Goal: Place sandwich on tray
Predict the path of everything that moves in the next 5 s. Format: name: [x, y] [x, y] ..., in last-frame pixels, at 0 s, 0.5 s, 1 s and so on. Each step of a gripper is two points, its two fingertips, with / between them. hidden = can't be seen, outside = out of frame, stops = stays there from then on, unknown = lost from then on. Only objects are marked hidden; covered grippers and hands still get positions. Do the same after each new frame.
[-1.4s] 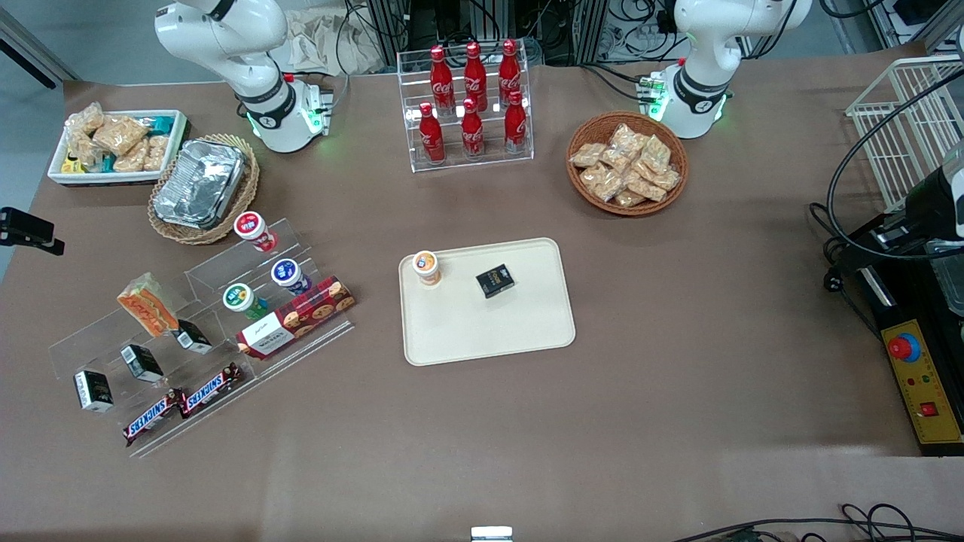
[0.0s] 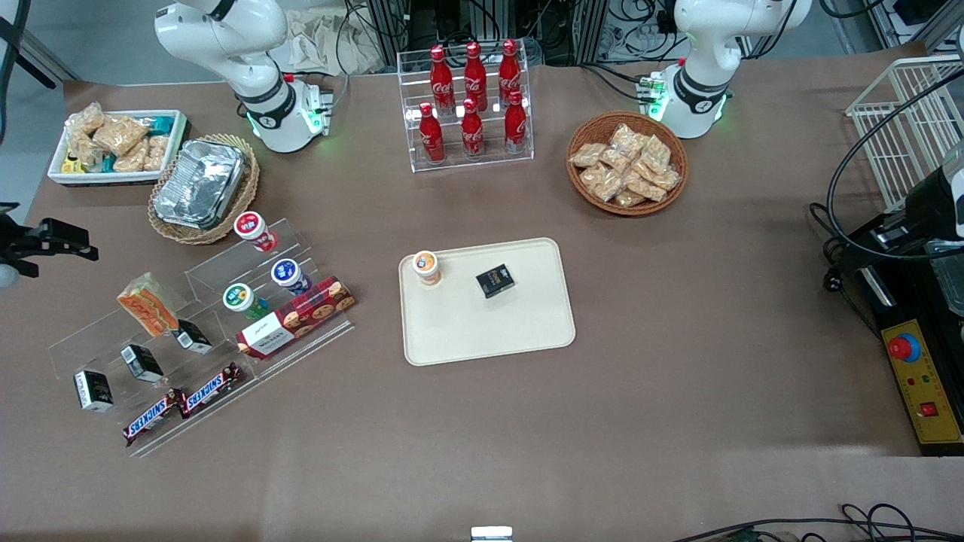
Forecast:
wrapped triangular sandwich: [148, 306] [148, 306] [148, 306] [144, 305] [130, 303] [122, 301] [242, 293] [386, 320] [440, 348] [456, 346] [468, 336]
black robot gripper: [98, 256]/[95, 248] [110, 273]/[120, 263] [123, 291]/[145, 277] [128, 303]/[160, 286] [109, 300]/[141, 282] [97, 297]/[130, 276] [219, 299]/[243, 264] [372, 330]/[391, 308] [429, 355]/[452, 343] [448, 355]/[473, 341] [460, 346]/[486, 333]

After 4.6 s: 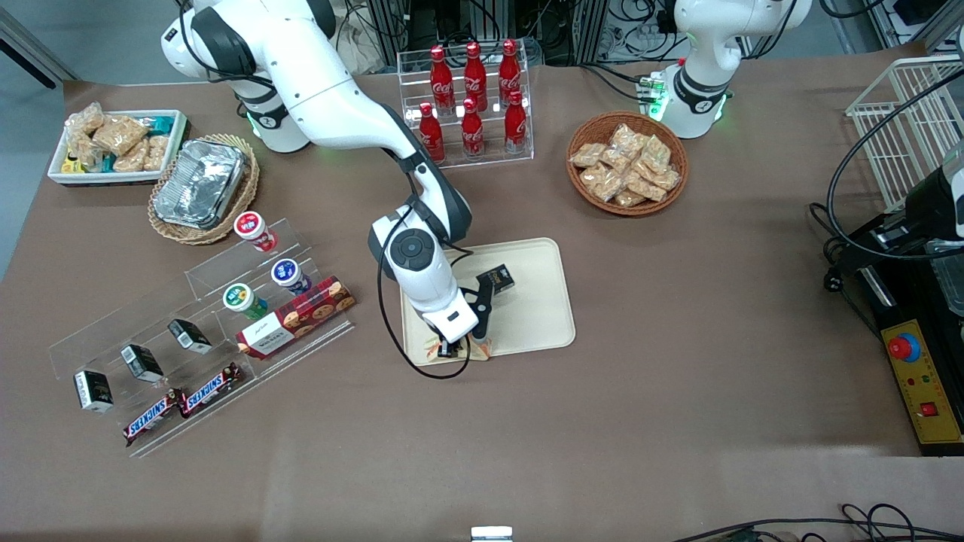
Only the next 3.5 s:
black robot gripper: [450, 354]/[476, 340] [462, 345]/[488, 331] [459, 349]/[490, 331] [419, 345]/[450, 306] [271, 327]/[280, 303] [127, 322]/[125, 311] [61, 283]/[58, 276] [48, 248]/[45, 242]

